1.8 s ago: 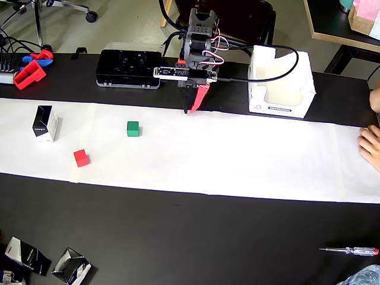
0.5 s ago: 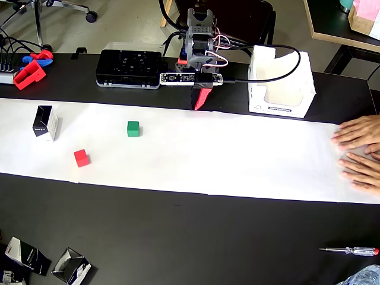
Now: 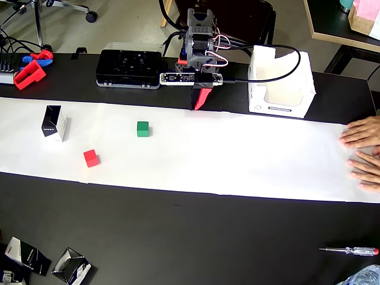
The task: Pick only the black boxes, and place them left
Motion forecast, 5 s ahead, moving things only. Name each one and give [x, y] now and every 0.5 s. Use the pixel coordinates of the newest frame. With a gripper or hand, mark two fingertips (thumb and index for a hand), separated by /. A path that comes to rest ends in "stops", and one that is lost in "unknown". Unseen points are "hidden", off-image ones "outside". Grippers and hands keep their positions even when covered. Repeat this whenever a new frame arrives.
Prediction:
black and white box: [54, 123] [64, 123] [71, 123] [78, 124] [86, 124] [94, 125] [101, 126] [107, 126] [115, 127] [121, 127] [128, 128]
black and white box: hidden [1, 107] [2, 108] [4, 108] [9, 109] [14, 109] [19, 109] [24, 109] [30, 109] [35, 110] [42, 110]
green cube: [143, 129] [153, 129] [161, 129] [169, 130] [178, 131] [187, 131] [194, 132] [200, 132] [208, 133] [214, 133] [222, 134]
red cube: [91, 159] [101, 159] [109, 159] [118, 159] [126, 160] [135, 161] [142, 162] [150, 162] [157, 162] [164, 163] [173, 164]
yellow cube: hidden [1, 139] [5, 139] [9, 138] [16, 139] [23, 140] [28, 140] [34, 140] [41, 141] [47, 142] [53, 142]
hand on the right: [373, 154]/[345, 145] [379, 153]/[352, 147] [379, 148]/[355, 142] [379, 146]/[358, 140] [379, 150]/[356, 143] [379, 155]/[354, 147] [379, 156]/[356, 148] [371, 157]/[362, 148] [374, 153]/[354, 140] [375, 151]/[351, 139] [377, 150]/[357, 139]
hand on the left: [378, 155]/[356, 153] [379, 154]/[367, 153] [376, 153]/[357, 155] [374, 152]/[350, 157] [377, 154]/[357, 158] [379, 157]/[364, 160] [368, 150]/[360, 161] [371, 157]/[349, 155] [377, 157]/[356, 155] [379, 157]/[363, 159] [377, 148]/[364, 151]
gripper: [194, 110]/[194, 110] [194, 110]/[198, 110] [193, 108]/[219, 109] [195, 89]/[231, 91] [182, 72]/[219, 77] [158, 73]/[196, 81] [137, 79]/[181, 89] [109, 93]/[153, 102] [104, 109]/[147, 114] [103, 126]/[144, 133] [122, 136]/[149, 142]

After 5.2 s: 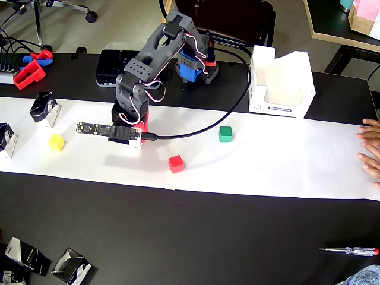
black and white box: [132, 129] [161, 125] [202, 115] [251, 89] [280, 65] [290, 64] [290, 85] stops
black and white box: [45, 110] [50, 110] [56, 110] [63, 111] [69, 111] [76, 112] [82, 112] [87, 113] [94, 113] [102, 114] [110, 115]
black and white box: [5, 141] [9, 141] [14, 141] [20, 142] [25, 142] [32, 143] [38, 144] [43, 144] [50, 144] [58, 145] [65, 146]
green cube: [226, 134] [232, 135] [239, 136] [246, 136] [253, 137] [260, 137] [267, 137] [271, 138] [279, 138] [287, 140] [295, 141]
red cube: [176, 164] [183, 165] [191, 165] [199, 166] [206, 166] [215, 167] [221, 167] [226, 168] [235, 168] [243, 169] [252, 171]
yellow cube: [56, 142] [62, 143] [69, 144] [76, 144] [82, 144] [90, 145] [96, 145] [102, 146] [109, 147] [118, 147] [126, 149]
hand on the right: [379, 148]/[360, 138] [379, 137]/[367, 130] [378, 138]/[361, 131] [379, 137]/[368, 130] [379, 135]/[369, 125] [378, 145]/[364, 128] [379, 134]/[370, 128] [378, 134]/[362, 118] [379, 134]/[365, 125] [378, 139]/[369, 129] [379, 130]/[369, 119]
hand on the left: [376, 142]/[363, 144] [379, 143]/[366, 145] [378, 146]/[369, 150] [379, 143]/[361, 143] [379, 143]/[362, 143] outside [379, 137]/[368, 137] [379, 137]/[375, 139] outside [379, 142]/[374, 149] [379, 140]/[376, 148]
gripper: [130, 142]/[142, 145] [159, 137]/[171, 140] [199, 128]/[212, 131] [252, 102]/[265, 102] [283, 71]/[296, 68] [285, 73]/[299, 72] [288, 72]/[316, 72] [280, 71]/[315, 63] [230, 83]/[273, 79] [183, 81]/[227, 88] [146, 77]/[186, 91]

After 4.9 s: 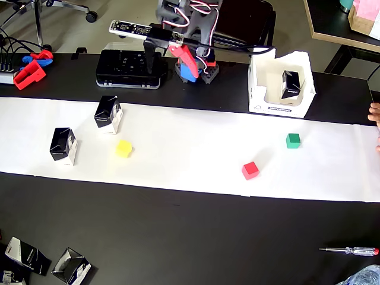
black and white box: [109, 115] [116, 115] [122, 116] [128, 117] [144, 121] [176, 129] [217, 112] [277, 83] [285, 59] [285, 59] [281, 61]
black and white box: [64, 146] [71, 147] [77, 148] [83, 149] [89, 150] [94, 150] [96, 151] [104, 151] [112, 153] [118, 153] [126, 154]
green cube: [293, 141] [300, 142] [306, 143] [312, 144] [318, 145] [321, 145] [324, 145] [331, 146] [337, 147] [342, 148] [349, 149]
red cube: [250, 170] [258, 171] [265, 173] [271, 173] [278, 174] [281, 175] [284, 175] [292, 176] [299, 177] [306, 177] [312, 178]
yellow cube: [124, 148] [132, 149] [139, 151] [144, 151] [152, 152] [156, 153] [159, 154] [167, 155] [175, 156] [182, 157] [189, 157]
hand on the right: [379, 129]/[368, 118] [379, 133]/[372, 126] outside [379, 132]/[372, 123] [379, 132]/[375, 126] outside [379, 134]/[371, 119] [379, 134]/[372, 128] [379, 135]/[379, 126] stops
hand on the left: [379, 140]/[376, 148] outside [379, 137]/[373, 139] outside outside [379, 142]/[378, 148] outside outside outside outside outside
gripper: [153, 75]/[195, 88] [127, 83]/[164, 102] [117, 100]/[154, 118] [115, 114]/[152, 129] [139, 131]/[156, 133] [171, 143]/[184, 146] [215, 121]/[229, 123] [273, 95]/[288, 91] [278, 68]/[292, 66] [278, 66]/[291, 66] [272, 67]/[285, 68]

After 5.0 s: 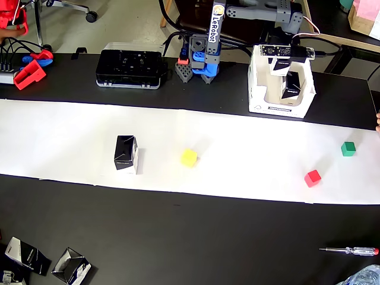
black and white box: [281, 61] [272, 68] [266, 72] stops
black and white box: [126, 154] [132, 155] [137, 156] [144, 157] [155, 158] [163, 158] [171, 159] [179, 159] [184, 160] [204, 140] [248, 104]
green cube: [349, 149] [353, 150] [357, 150] [361, 179] [366, 223] stops
red cube: [312, 178] [318, 179] [322, 180] [328, 180] [337, 180] [343, 180] [350, 183] [353, 226] [344, 239] [343, 242] [343, 242]
yellow cube: [189, 157] [195, 158] [201, 159] [208, 160] [217, 161] [225, 161] [233, 162] [240, 162] [246, 162] [251, 163] [260, 163]
hand on the right: [379, 135]/[376, 128] [379, 130]/[376, 119] [379, 129]/[376, 118] [379, 131]/[377, 123] outside outside [379, 134]/[377, 124] [379, 133]/[377, 129] outside [379, 133]/[378, 125] outside
hand on the left: outside outside outside [373, 158]/[362, 165] [365, 194]/[357, 207] outside outside [346, 201]/[338, 207] [374, 155]/[370, 159] outside [379, 145]/[376, 150]
gripper: [272, 67]/[285, 68] [274, 63]/[308, 61] [249, 78]/[289, 69] [201, 89]/[244, 89] [178, 86]/[224, 88] [160, 112]/[206, 116] [150, 138]/[197, 147] [165, 160]/[210, 169] [178, 170]/[192, 172] [195, 150]/[206, 151] [242, 115]/[253, 115]

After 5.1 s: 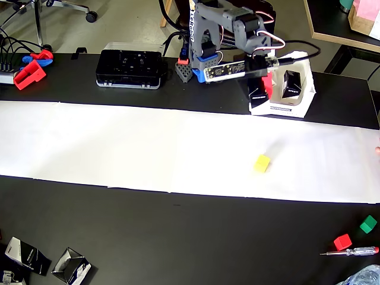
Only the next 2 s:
black and white box: [258, 96] [277, 62] [278, 66] [277, 79] [277, 87]
yellow cube: [262, 163] [269, 164] [275, 164] [281, 165] [287, 165]
gripper: [252, 106]/[263, 105] [274, 67]/[284, 65] [273, 71]/[283, 71] [267, 88]/[278, 90] [266, 88]/[300, 84]

